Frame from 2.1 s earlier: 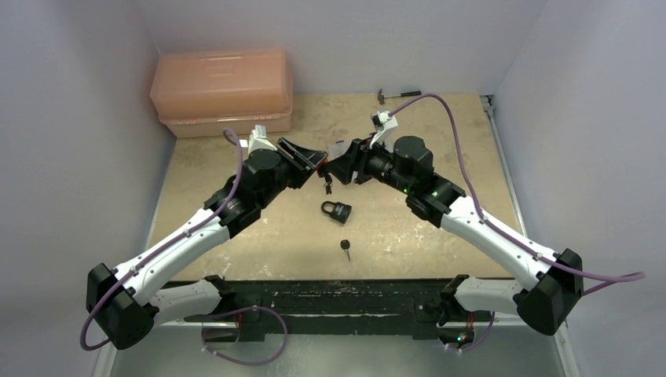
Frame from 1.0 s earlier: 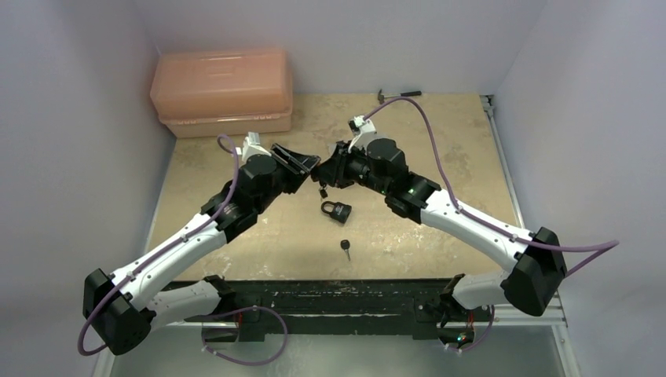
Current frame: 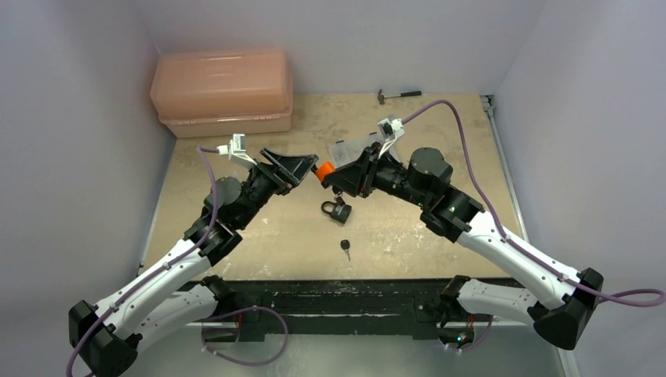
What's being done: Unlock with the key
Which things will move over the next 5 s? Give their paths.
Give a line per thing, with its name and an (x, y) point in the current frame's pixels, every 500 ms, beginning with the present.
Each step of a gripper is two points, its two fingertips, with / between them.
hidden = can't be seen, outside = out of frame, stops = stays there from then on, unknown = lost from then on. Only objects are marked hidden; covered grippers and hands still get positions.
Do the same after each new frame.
orange padlock: (324, 171) (316, 174) (320, 174) (326, 175) (352, 184) (369, 183) (380, 187) (390, 190) (392, 192) (393, 193) hidden
bunch of keys on a ring: (338, 195) (329, 196) (334, 197) (341, 198) (363, 204) (374, 201) (382, 203) (389, 207) stops
robot's left gripper: (305, 162)/(315, 155) (311, 163)/(315, 159) (314, 172)/(320, 166) (310, 180)/(324, 165) (278, 181)/(302, 172) (254, 194)/(281, 190) (247, 195)/(276, 194) stops
robot's right gripper: (327, 174)/(331, 171) (319, 177)/(323, 174) (323, 180)/(328, 176) (326, 180)/(331, 176) (354, 188)/(359, 186) (370, 184)/(375, 184) (379, 187)/(383, 189) (391, 188)/(395, 190) (396, 173)/(411, 181) (371, 182)/(394, 180) (331, 201)/(351, 186)

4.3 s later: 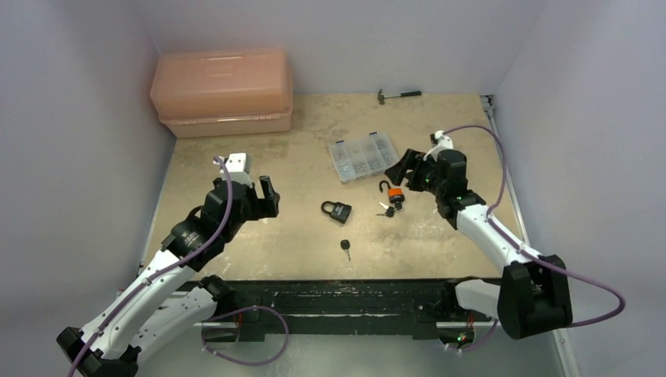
black padlock: (336, 211) (336, 211) (336, 211) (330, 214) (314, 219) (312, 221) (312, 221) (312, 221) (314, 220) (319, 220) (322, 208)
robot's left gripper: (248, 195)/(277, 195) (247, 193)/(276, 193) (249, 193)/(277, 195) (249, 193)/(277, 195) (249, 193)/(277, 194) (249, 193)/(277, 195) (260, 201)/(288, 200) (285, 221)/(309, 210) (304, 224)/(324, 213) (312, 221)/(326, 214) (319, 212)/(332, 204)
robot's right gripper: (386, 171)/(406, 175) (336, 194)/(359, 181) (330, 214)/(349, 197) (330, 216)/(341, 206) (302, 223)/(324, 211) (312, 216)/(336, 206) (325, 225)/(351, 217) (362, 204)/(391, 209) (368, 209)/(396, 214) (369, 209)/(398, 214) (373, 202)/(401, 207)

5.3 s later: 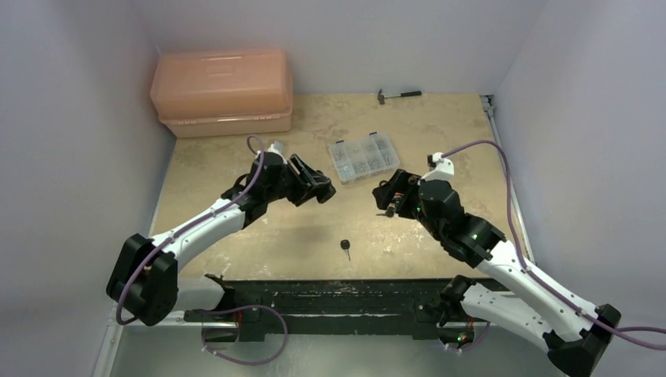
black padlock: (322, 187) (329, 175) (331, 170) (330, 169) (329, 174) (327, 186) (325, 198) (309, 206) stops
robot's left gripper: (319, 191)/(328, 180) (329, 178)/(332, 166) (331, 173)/(331, 161) (330, 173)/(331, 161) (329, 173)/(329, 161) (321, 183)/(325, 164) (280, 203)/(301, 187) (235, 196)/(266, 186) (227, 195)/(260, 187) stops
robot's right gripper: (375, 189)/(402, 196) (368, 183)/(391, 185) (339, 185)/(359, 180) (320, 178)/(342, 172) (321, 178)/(338, 174) (320, 181)/(330, 178) (321, 202)/(331, 200) (305, 211)/(315, 207) (299, 210)/(315, 203) (294, 210)/(319, 199) (315, 225)/(338, 218)

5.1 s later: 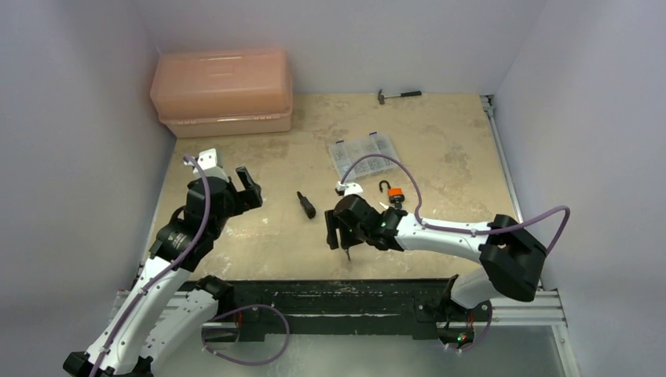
single black-headed key: (346, 249) (346, 249) (345, 249) (344, 248) (343, 248) (343, 248) (343, 248) (337, 244) (331, 213) (336, 168) (324, 157)
robot's left gripper: (227, 194)/(258, 186) (226, 194)/(257, 186) (226, 194)/(257, 186) (234, 192)/(262, 186) (238, 192)/(266, 189) (236, 192)/(264, 190) (236, 192)/(264, 190) (240, 192)/(267, 191) (257, 190)/(279, 186) (291, 186)/(291, 171) (306, 178)/(295, 161)
robot's right gripper: (328, 239)/(349, 234) (333, 247)/(350, 243) (340, 246)/(347, 244) (332, 226)/(337, 225) (326, 247)/(348, 238) (329, 250)/(347, 241) (334, 246)/(342, 242) (332, 243)/(340, 239) (321, 208)/(329, 206) (336, 157)/(342, 155) (326, 144)/(329, 141)

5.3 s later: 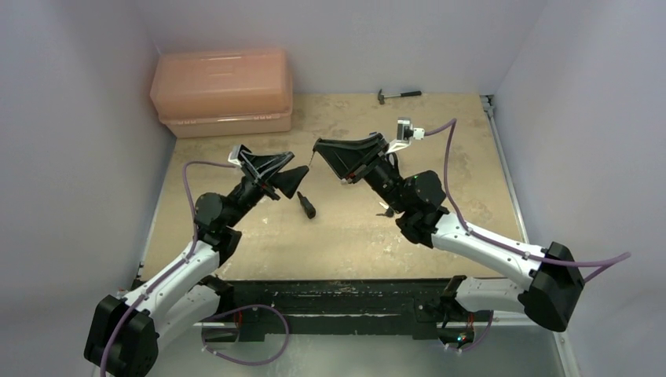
single black-headed key: (314, 152) (310, 151) (306, 150) (306, 150) (308, 151) (316, 157) (328, 163) (331, 169) stops
robot's left gripper: (306, 166)/(292, 153) (305, 165)/(290, 154) (300, 162)/(296, 159) (298, 160)/(296, 159) (296, 160)/(295, 158) (303, 164)/(302, 163) (313, 163)/(314, 163) stops
robot's right gripper: (317, 144)/(320, 141) (309, 145)/(312, 142) (308, 144)/(310, 141) (310, 147)/(312, 144) (316, 162)/(321, 154) (324, 167)/(337, 160) (332, 190)/(349, 182) (344, 182)/(354, 174) (343, 178)/(347, 169) (340, 176)/(341, 169) (338, 175)/(339, 169)

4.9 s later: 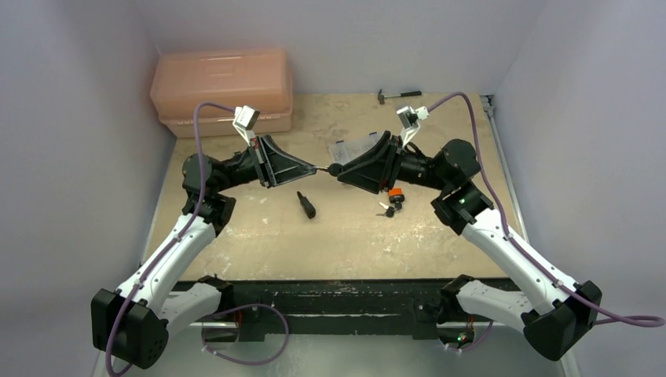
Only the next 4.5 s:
single black-headed key: (330, 169) (334, 174) (334, 174) (337, 174) (349, 175) (365, 180) (376, 188) (378, 190) (378, 193) (375, 195)
robot's left gripper: (314, 167)/(314, 167) (319, 171)/(319, 172) (319, 171)/(319, 172) (320, 173)/(320, 173) (315, 170)/(323, 170) (285, 185)/(302, 178) (286, 194)/(308, 188) (292, 208)/(311, 202) (299, 207)/(308, 205) (301, 210)/(309, 206)
robot's right gripper: (339, 175)/(340, 168) (336, 175)/(337, 170) (338, 178)/(338, 174) (338, 176)/(339, 175) (356, 177)/(357, 177) (371, 178)/(372, 177) (378, 189)/(379, 189) (380, 192)/(380, 192) stops

